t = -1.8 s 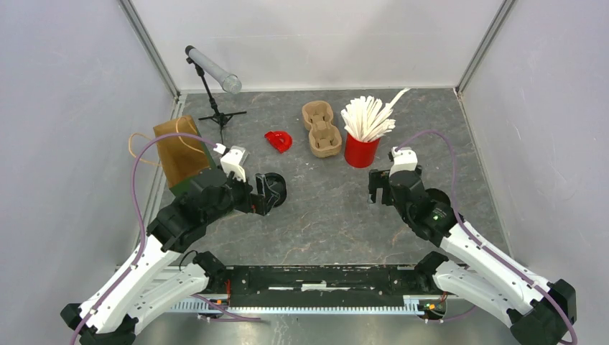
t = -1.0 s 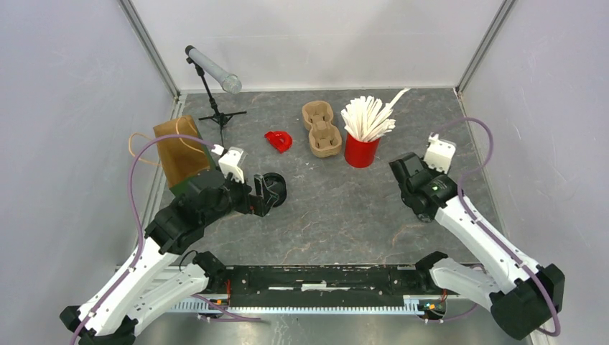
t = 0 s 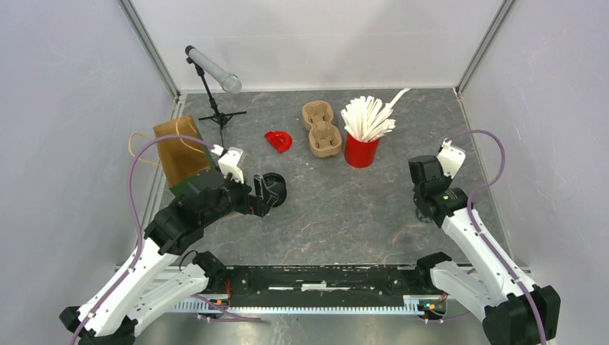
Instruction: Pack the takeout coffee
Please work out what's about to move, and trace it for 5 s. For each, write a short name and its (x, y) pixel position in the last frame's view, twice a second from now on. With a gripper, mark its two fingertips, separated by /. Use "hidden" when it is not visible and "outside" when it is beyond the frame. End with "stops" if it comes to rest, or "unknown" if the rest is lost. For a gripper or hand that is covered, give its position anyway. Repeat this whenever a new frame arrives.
robot's right gripper: (428, 183)/(434, 187) (425, 189)/(430, 192) (426, 191)/(429, 193) (432, 191)/(432, 191) (434, 188)/(434, 188) (426, 183)/(427, 184) (427, 186)/(431, 187) (426, 187)/(428, 188) (427, 187)/(428, 187) (422, 185)/(422, 185) (414, 182)/(415, 183)

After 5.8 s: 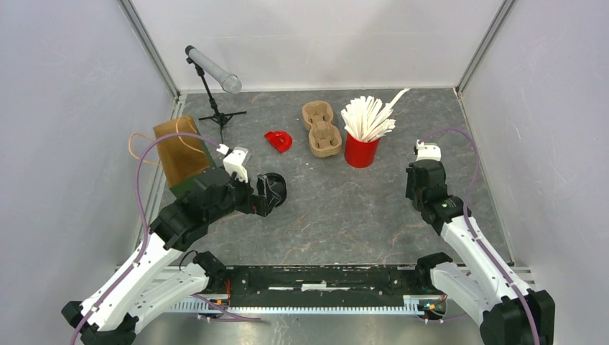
black coffee cup (inner of nested pair): hidden (425, 196) (424, 195) (417, 190) (408, 186) (397, 185) (385, 184) (373, 187) (372, 186) (371, 182) (363, 176)
black coffee cup (outer of nested pair): hidden (423, 198) (422, 197) (415, 193) (406, 189) (394, 188) (382, 187) (368, 192) (364, 193) (362, 190) (359, 189)
robot's left gripper: (254, 189)/(278, 196) (255, 190)/(279, 197) (255, 190)/(279, 197) (255, 190)/(279, 197) (255, 190)/(279, 197) (257, 191)/(281, 198) (293, 189)/(311, 191) (321, 189)/(336, 188) (321, 191)/(337, 190) (313, 190)/(330, 190) (299, 174)/(318, 175)
robot's right gripper: (412, 183)/(416, 183) (418, 182)/(423, 182) (416, 184)/(420, 184) (414, 182)/(414, 182) (394, 184)/(394, 184) (391, 184)/(391, 184) (380, 185)/(380, 185) (366, 192)/(366, 192) (368, 191)/(368, 191) (366, 187)/(366, 187) (361, 176)/(361, 176)

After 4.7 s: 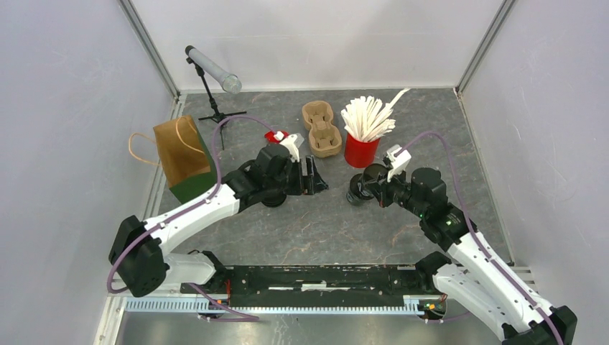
black coffee cup (inner of nested pair): (371, 180) (358, 174) (330, 188) hidden hidden (330, 215) stops
robot's left gripper: (309, 187)/(327, 187) (290, 172)/(310, 172) (267, 174)/(288, 174) (264, 175)/(286, 175) (264, 175)/(286, 175) (262, 183)/(284, 182) (256, 186)/(279, 186) (250, 185)/(274, 188) (277, 181)/(289, 183) (279, 178)/(288, 179) (278, 179)/(283, 179)
robot's right gripper: (365, 183)/(365, 183) (351, 178)/(351, 178) (323, 191)/(323, 191) (328, 187)/(328, 187) (324, 197)/(324, 197) (320, 218)/(320, 218) (322, 221)/(326, 216) (337, 195)/(342, 191) (355, 187)/(363, 183) (360, 188)/(368, 183) (363, 190)/(371, 186)

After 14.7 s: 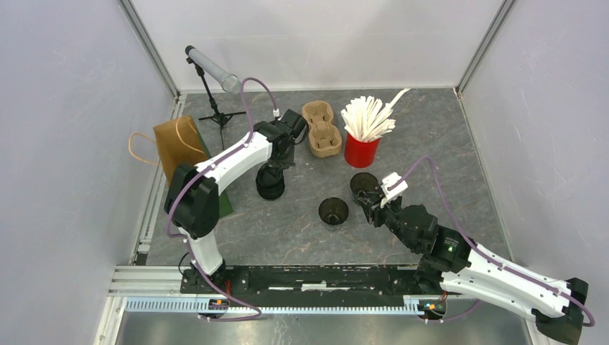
black cup lid: (270, 176) (271, 176) (271, 176) (271, 176) (270, 173) (272, 172) (297, 172) (315, 177) (321, 181) stops
robot's left gripper: (282, 168)/(282, 168) (284, 166)/(284, 166) (280, 166)/(288, 167) (279, 169)/(287, 170) (282, 171)/(285, 172) (283, 167)/(283, 167) (305, 160)/(305, 160) (320, 176)/(320, 176) (322, 178)/(322, 178) stops
robot's right gripper: (358, 198)/(366, 193) (350, 201)/(359, 194) (338, 202)/(349, 192) (338, 204)/(349, 193) (339, 204)/(350, 194) (338, 204)/(349, 194) (327, 204)/(344, 180) (319, 201)/(338, 173) (317, 199)/(337, 171) stops

